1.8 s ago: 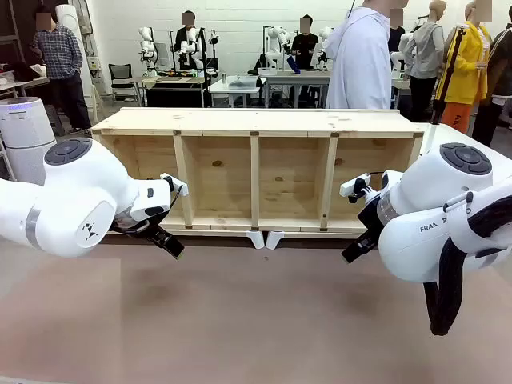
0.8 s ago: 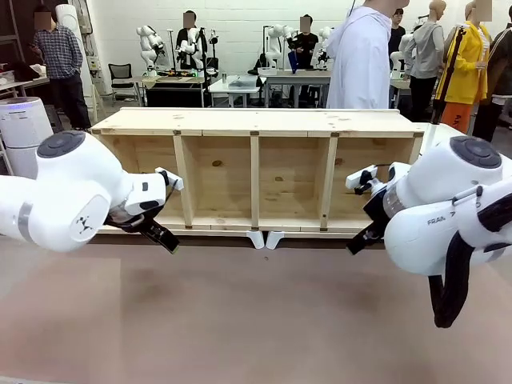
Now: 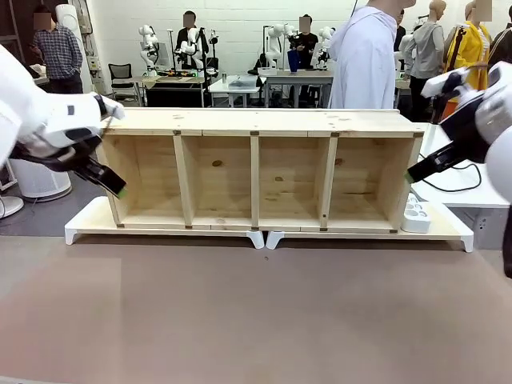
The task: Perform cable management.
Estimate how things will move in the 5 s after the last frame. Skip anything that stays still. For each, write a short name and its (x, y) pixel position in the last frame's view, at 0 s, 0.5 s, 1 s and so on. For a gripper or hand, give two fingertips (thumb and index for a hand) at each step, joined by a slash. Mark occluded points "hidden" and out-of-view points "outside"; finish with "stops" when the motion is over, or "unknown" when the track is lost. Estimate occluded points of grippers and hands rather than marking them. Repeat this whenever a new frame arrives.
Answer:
black power cable with plug: (454, 176) (454, 176) (454, 176) (453, 177) (447, 178) (369, 131) (203, 87) hidden hidden hidden hidden
hand on the left: outside outside outside outside outside (324, 94)/(327, 99) (179, 62)/(176, 66) outside outside outside outside
robot's left gripper: (122, 195)/(91, 177) (74, 161)/(33, 145) (28, 156)/outside (33, 158)/outside stops
robot's right gripper: (442, 163)/(408, 179) (504, 135)/(460, 152) outside/(490, 153) stops

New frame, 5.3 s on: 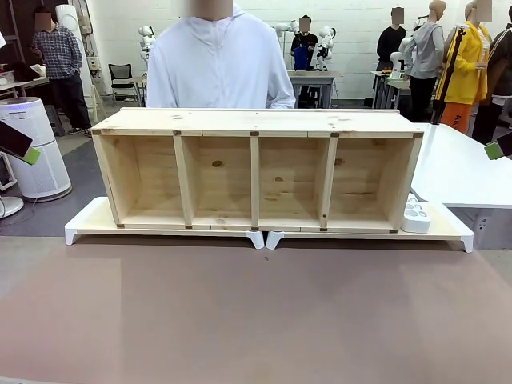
black power cable with plug: hidden hidden hidden hidden hidden hidden (197, 252) (196, 252) (189, 256) (184, 266) (181, 274)

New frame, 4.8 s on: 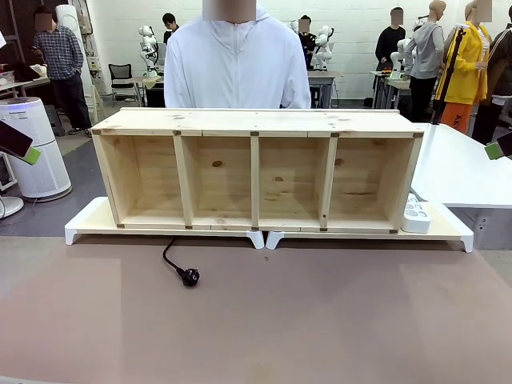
black power cable with plug: (180, 270) (181, 280) stops
robot's right gripper: outside/(490, 152) outside/(490, 152) outside/(490, 152) outside/(490, 152) (459, 133)/(422, 155) (376, 128)/(347, 154) (314, 148)/(289, 176) (270, 172)/(249, 201) (247, 198)/(226, 224) (218, 220)/(190, 246) (182, 232)/(149, 256)

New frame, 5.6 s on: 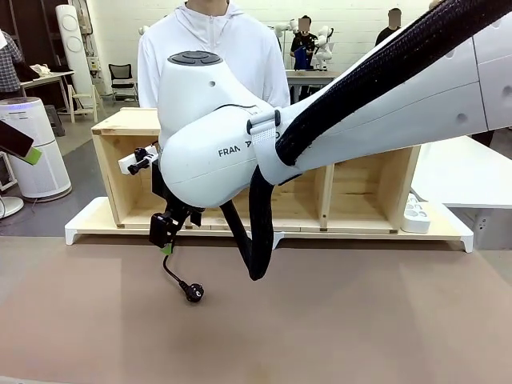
robot's right gripper: (195, 224)/(167, 250) (195, 224)/(167, 250) (195, 224)/(167, 250) (188, 254)/(164, 279) (180, 270)/(156, 295) (186, 274)/(161, 298) (194, 274)/(169, 297) (196, 278)/(174, 298) (192, 285)/(181, 296) (187, 290)/(185, 292) (188, 289)/(184, 293)

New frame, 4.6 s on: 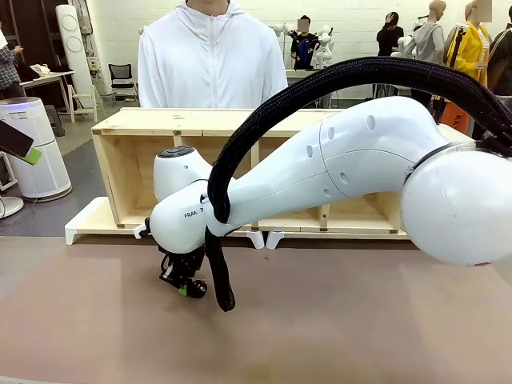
black power cable with plug: (184, 278) (184, 278) (184, 278) (184, 279) (189, 283) (217, 287) (251, 290) (274, 291) (283, 291) (283, 291) (321, 277)
robot's right gripper: (189, 289)/(184, 293) (188, 289)/(184, 293) (188, 289)/(184, 293) (188, 289)/(184, 293) (191, 299)/(187, 304) (228, 301)/(222, 305) (268, 309)/(261, 312) (298, 314)/(291, 317) (305, 313)/(297, 316) (305, 314)/(298, 317) (354, 309)/(347, 311)

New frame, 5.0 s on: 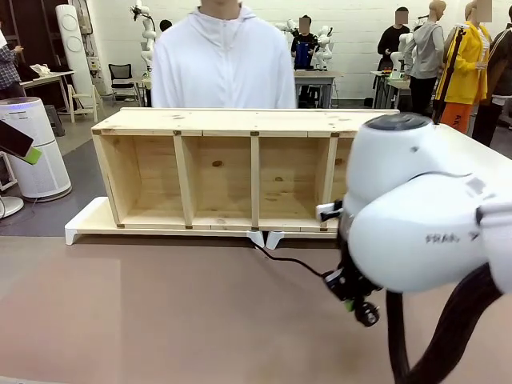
black power cable with plug: (321, 277) (350, 257) (358, 246) (369, 234) (371, 217) (369, 205) (366, 200) (366, 202) (368, 200) (365, 202) (363, 205)
robot's right gripper: (354, 309)/(347, 311) (403, 282)/(394, 282) (436, 267)/(428, 266) (464, 243)/(456, 242) (473, 216)/(464, 215) (457, 188)/(450, 187) (459, 184)/(451, 182) (457, 184)/(450, 183) (461, 176)/(454, 175) (454, 170)/(447, 169) (441, 168)/(434, 168)

